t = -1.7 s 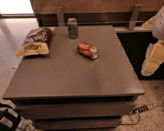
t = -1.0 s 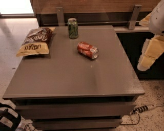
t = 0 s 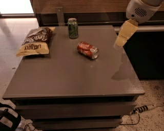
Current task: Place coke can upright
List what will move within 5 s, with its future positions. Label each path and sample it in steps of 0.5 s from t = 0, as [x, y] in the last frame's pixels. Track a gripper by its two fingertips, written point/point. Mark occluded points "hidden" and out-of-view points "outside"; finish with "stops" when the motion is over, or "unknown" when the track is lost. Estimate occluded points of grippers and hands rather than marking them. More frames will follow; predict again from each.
robot gripper: [117, 47]/[128, 16] [110, 44]/[122, 15] [102, 41]/[116, 15] [97, 41]/[112, 17] [92, 42]/[109, 21] [90, 44]/[106, 25] [86, 46]/[104, 28] [82, 48]/[102, 31] [80, 48]/[100, 31] [79, 49]/[99, 32] [77, 49]/[99, 35]

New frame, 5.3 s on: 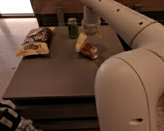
robot gripper: [77, 51]/[100, 37] [77, 53]/[100, 38] [76, 54]/[98, 39] [76, 56]/[96, 41] [77, 57]/[95, 43] [80, 56]/[93, 45] [82, 55]/[91, 47] stops

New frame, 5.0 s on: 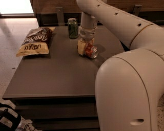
red coke can: [88, 50] [88, 50] [90, 48] [93, 45] [95, 40] [98, 36] [100, 34] [100, 33] [99, 33] [97, 35] [96, 36]
robot gripper: [82, 54]/[91, 47] [82, 54]/[91, 47] [84, 53]/[93, 45] [86, 50]/[95, 42] [87, 45]/[96, 37] [89, 40]/[97, 33] [92, 38]/[97, 30] [92, 37]/[96, 30] [92, 37]/[95, 29] [91, 39]/[93, 30] [88, 39]/[91, 30]

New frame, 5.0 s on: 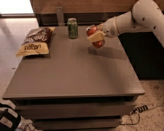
red coke can: [96, 36] [93, 36] [90, 37] [89, 38] [89, 39] [90, 41] [90, 41] [91, 42] stops
robot gripper: [88, 39]/[91, 30] [86, 39]/[88, 30] [83, 39]/[85, 31] [82, 40]/[84, 31] [83, 41]/[85, 32] [84, 42]/[85, 33] [85, 43]/[86, 34] [85, 43]/[87, 34] [85, 43]/[87, 35] stops

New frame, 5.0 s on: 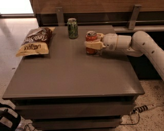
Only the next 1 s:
robot gripper: [86, 44]/[88, 36] [85, 45]/[88, 36] [84, 50]/[88, 34]

